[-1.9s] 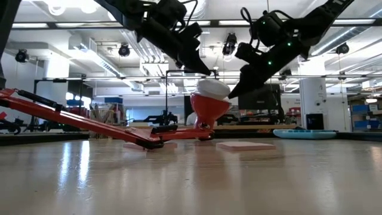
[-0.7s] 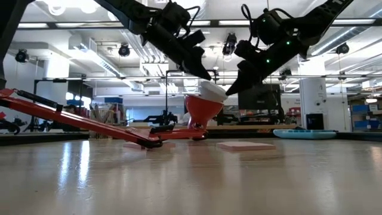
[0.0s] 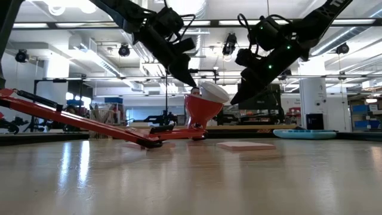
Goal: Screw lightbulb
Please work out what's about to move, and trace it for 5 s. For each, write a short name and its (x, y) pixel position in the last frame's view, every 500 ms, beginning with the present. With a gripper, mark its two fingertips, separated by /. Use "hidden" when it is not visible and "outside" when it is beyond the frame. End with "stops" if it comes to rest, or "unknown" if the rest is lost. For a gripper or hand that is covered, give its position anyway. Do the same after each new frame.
white lightbulb: (212, 96) (207, 96) (207, 96) (207, 96) (209, 96) (212, 96) (213, 97) (212, 97) (209, 96) (207, 96) (204, 96)
left gripper: (196, 87)/(195, 87) (192, 88)/(190, 88) (186, 84)/(184, 84) (189, 82)/(187, 83) (192, 81)/(189, 82) (194, 81)/(191, 82) (194, 83)/(191, 84) (191, 87)/(189, 88) (191, 87)/(189, 88) (191, 87)/(189, 87) (192, 85)/(190, 86)
right gripper: (230, 103)/(232, 105) (220, 96)/(217, 100) (219, 96)/(217, 100) (219, 96)/(217, 100) (220, 98)/(220, 102) (224, 103)/(226, 105) (227, 105)/(229, 106) (226, 106)/(227, 107) (222, 103)/(224, 104) (219, 100)/(220, 102) (216, 93)/(218, 97)

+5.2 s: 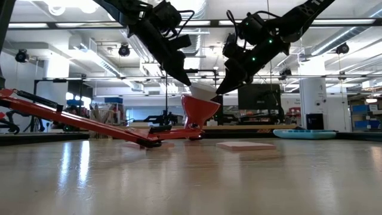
left gripper: (191, 85)/(189, 86) (191, 85)/(189, 86) (191, 84)/(189, 86) (187, 88)/(185, 89) (187, 88)/(185, 89) (187, 88)/(185, 89) (184, 89)/(182, 90) (184, 90)/(182, 91) (186, 89)/(184, 90) (187, 88)/(184, 90) (183, 91)/(181, 92)
right gripper: (215, 92)/(218, 94) (213, 88)/(215, 90) (216, 92)/(219, 95) (222, 100)/(224, 102) (216, 97)/(216, 101) (210, 96)/(209, 101) (214, 97)/(214, 100) (212, 94)/(213, 96) (209, 91)/(211, 94) stops

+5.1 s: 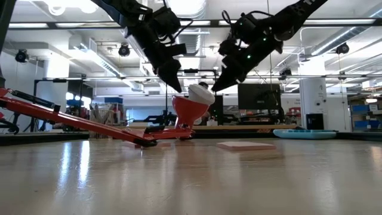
white lightbulb: (199, 97) (196, 97) (193, 97) (192, 97) (190, 96) (189, 96) (191, 97) stops
left gripper: (181, 92)/(180, 93) (181, 88)/(179, 89) (180, 83)/(178, 85) (182, 82)/(179, 83) (183, 79)/(180, 80) (180, 80)/(178, 81) (181, 84)/(179, 85) (178, 82)/(176, 83) (176, 82)/(174, 84) (180, 86)/(178, 87) (182, 85)/(180, 87)
right gripper: (211, 90)/(214, 91) (208, 97)/(208, 100) (204, 99)/(204, 102) (202, 98)/(203, 101) (201, 97)/(200, 100) (202, 97)/(199, 100) (203, 98)/(202, 101) stops

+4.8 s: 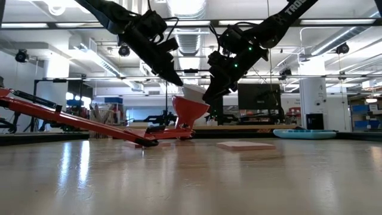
left gripper: (183, 85)/(181, 86) (181, 86)/(179, 87) (179, 88)/(177, 89) (177, 89)/(175, 90) (182, 90)/(179, 91) stops

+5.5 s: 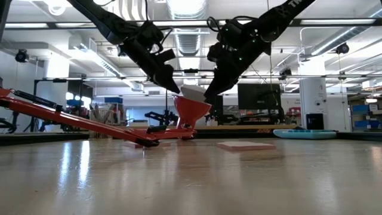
left gripper: (180, 93)/(178, 94) (179, 91)/(177, 92) (177, 90)/(175, 91) (176, 89)/(175, 90) (180, 87)/(178, 88) (180, 87)/(175, 89) (184, 89)/(177, 90) (183, 87)/(176, 89) (181, 85)/(175, 87) (178, 82)/(173, 86) (179, 81)/(173, 85)
right gripper: (204, 95)/(205, 101) (206, 94)/(207, 99) (208, 93)/(210, 97) (209, 93)/(212, 95) (206, 95)/(208, 97) (206, 99)/(205, 101) (206, 96)/(207, 98) (208, 93)/(210, 96) (210, 92)/(212, 95) (212, 90)/(214, 93) (211, 89)/(214, 92)

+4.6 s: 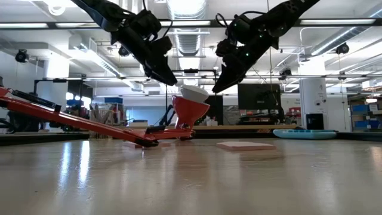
left gripper: (177, 82)/(173, 85) (179, 81)/(174, 85) (178, 67)/(173, 73) (171, 61)/(165, 68) (175, 68)/(170, 74) (181, 72)/(174, 78) (180, 83)/(172, 86) (179, 87)/(171, 90) (179, 85)/(171, 88) (179, 85)/(170, 87) (184, 91)/(180, 93)
right gripper: (212, 90)/(215, 93) (211, 89)/(214, 91) (213, 79)/(215, 82) (213, 84)/(215, 87) (215, 94)/(217, 97) (221, 103)/(222, 105) (211, 100)/(209, 103) (208, 98)/(204, 102) (209, 96)/(205, 102) (208, 93)/(205, 102) (210, 90)/(207, 101)

